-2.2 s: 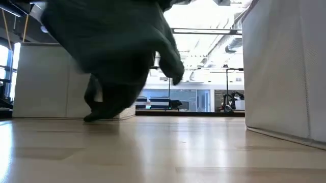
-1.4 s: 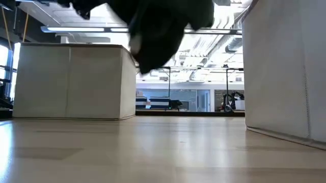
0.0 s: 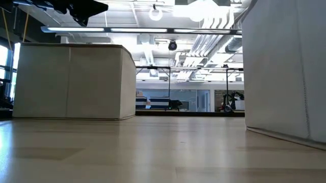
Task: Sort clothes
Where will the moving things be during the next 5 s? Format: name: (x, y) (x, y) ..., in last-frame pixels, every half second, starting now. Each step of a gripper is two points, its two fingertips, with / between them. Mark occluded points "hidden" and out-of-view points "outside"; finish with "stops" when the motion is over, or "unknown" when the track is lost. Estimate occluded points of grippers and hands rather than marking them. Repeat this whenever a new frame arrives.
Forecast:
robot's left gripper: (107, 6)/outside (107, 6)/outside (107, 6)/outside (110, 1)/outside (115, 15)/(113, 6) outside (86, 20)/(81, 13) (93, 32)/(93, 32) (89, 30)/(89, 30) (81, 39)/(81, 39) (76, 39)/(76, 39)
robot's right gripper: outside outside outside (266, 6)/(269, 16) (220, 8)/(217, 17) (239, 20)/(231, 28) (253, 21)/(244, 29) (248, 29)/(241, 37) (247, 39)/(240, 47) (245, 42)/(239, 51) (248, 44)/(241, 51)

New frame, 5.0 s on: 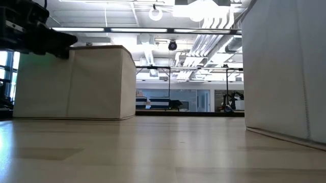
robot's right gripper: (248, 44)/(241, 51) (247, 61)/(241, 68) (251, 61)/(243, 68) (261, 27)/(252, 36) (254, 46)/(249, 52) (258, 45)/(251, 52) stops

